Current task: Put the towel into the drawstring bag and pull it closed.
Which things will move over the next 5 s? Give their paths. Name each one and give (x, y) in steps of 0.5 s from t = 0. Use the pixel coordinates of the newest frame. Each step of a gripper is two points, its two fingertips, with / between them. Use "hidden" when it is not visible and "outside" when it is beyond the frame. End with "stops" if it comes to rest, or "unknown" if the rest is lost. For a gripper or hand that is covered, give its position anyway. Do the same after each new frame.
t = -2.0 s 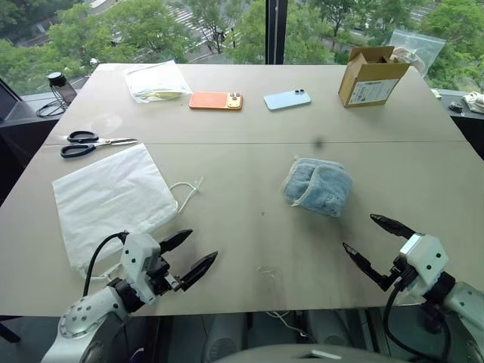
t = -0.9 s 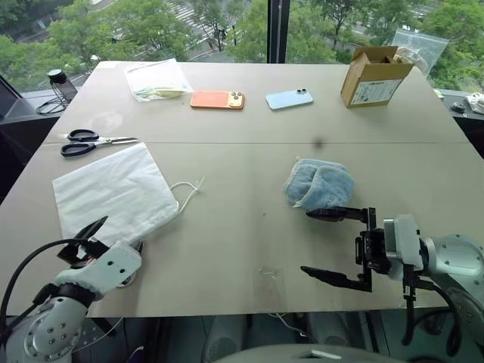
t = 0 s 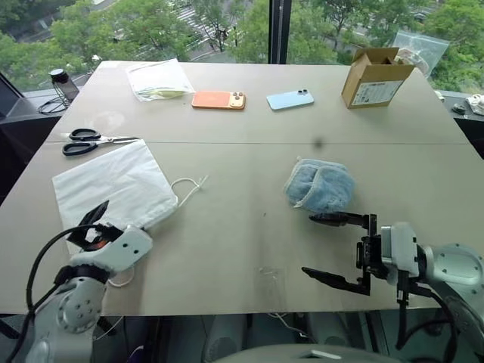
blue towel: (318, 187) (318, 187) (318, 187) (297, 185) (274, 183) (255, 183) (247, 184) (238, 186) (251, 197) (264, 199) (270, 190)
white drawstring bag: (112, 198) (125, 197) (190, 179) (208, 172) (222, 170) (233, 169) (233, 169) (233, 169) (227, 170) (236, 161) (252, 148)
left gripper: (109, 200)/(143, 228) (158, 219)/(160, 222) (227, 191)/(226, 194) (247, 178)/(246, 181) (256, 179)/(256, 183) (262, 181)/(262, 186) (259, 182)/(259, 187) (255, 184)/(255, 188) (263, 181)/(263, 185) (270, 165)/(270, 168) (263, 173)/(263, 176)
right gripper: (309, 217)/(302, 268) (320, 194)/(301, 230) (325, 188)/(327, 194) (305, 188)/(306, 193) (278, 180)/(277, 189) (256, 176)/(256, 185) (253, 181)/(252, 189) (249, 186)/(248, 193) (252, 193)/(252, 198) (261, 191)/(261, 195) (271, 181)/(270, 185)

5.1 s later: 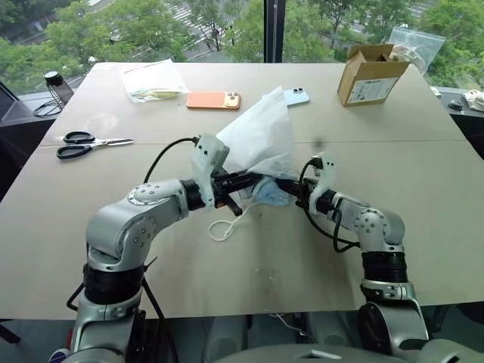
blue towel: (271, 188) (269, 148) (275, 166) (272, 139) (259, 176) (250, 172) stops
white drawstring bag: (256, 145) (265, 115) (267, 136) (244, 115) (249, 152) (242, 151) stops
left gripper: (262, 174)/(262, 177) (291, 171)/(291, 174) (278, 155)/(278, 158) (297, 151)/(298, 154) (265, 162)/(265, 164) (254, 155)/(254, 157) (259, 153)/(259, 155) (264, 153)/(264, 155) (266, 153)/(266, 155) (260, 162)/(262, 167) (239, 210)/(252, 225)
right gripper: (273, 179)/(272, 183) (284, 162)/(283, 166) (281, 155)/(280, 159) (281, 156)/(278, 165) (285, 168)/(268, 178) (306, 159)/(286, 177) (303, 156)/(285, 170) (294, 159)/(289, 166) (292, 160)/(289, 164) (297, 155)/(294, 158) (307, 153)/(304, 156)

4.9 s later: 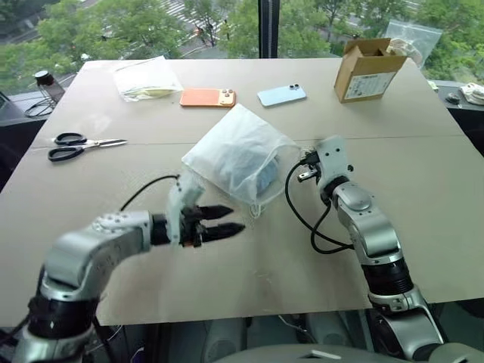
blue towel: (250, 169) (253, 169) (252, 148) (230, 136) (314, 144) (355, 159) (336, 181) (317, 204) (313, 191) (308, 164) (286, 149)
white drawstring bag: (241, 154) (243, 154) (252, 141) (242, 119) (327, 136) (364, 155) (341, 180) (318, 205) (309, 189) (300, 158) (283, 142)
left gripper: (234, 210)/(246, 227) (262, 208)/(275, 219) (225, 165)/(226, 168) (150, 50)/(153, 54) (137, 72)/(140, 75) (168, 107)/(173, 112) (209, 153)/(214, 167) (249, 199)/(256, 223) (246, 171)/(252, 187) (228, 119)/(230, 123) (227, 120)/(229, 123)
right gripper: (306, 153)/(304, 156) (308, 153)/(306, 156) (323, 121)/(320, 124) (357, 36)/(353, 40) (395, 45)/(392, 49) (363, 81)/(360, 85) (341, 126)/(338, 130) (319, 170)/(316, 174) (341, 138)/(338, 142) (374, 88)/(373, 93) (374, 94)/(372, 98)

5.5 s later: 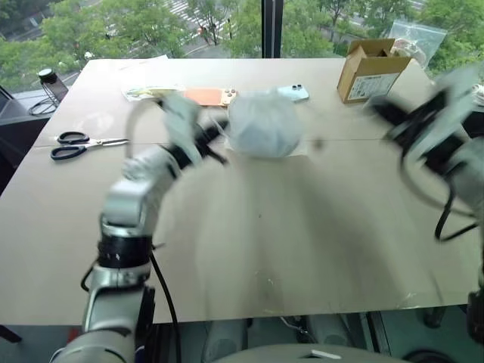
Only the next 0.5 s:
blue towel: (264, 133) (278, 178)
white drawstring bag: (265, 126) (275, 177)
left gripper: (226, 120)/(228, 123) (240, 191)/(251, 200)
right gripper: (374, 99)/(371, 104) (338, 188)/(325, 199)

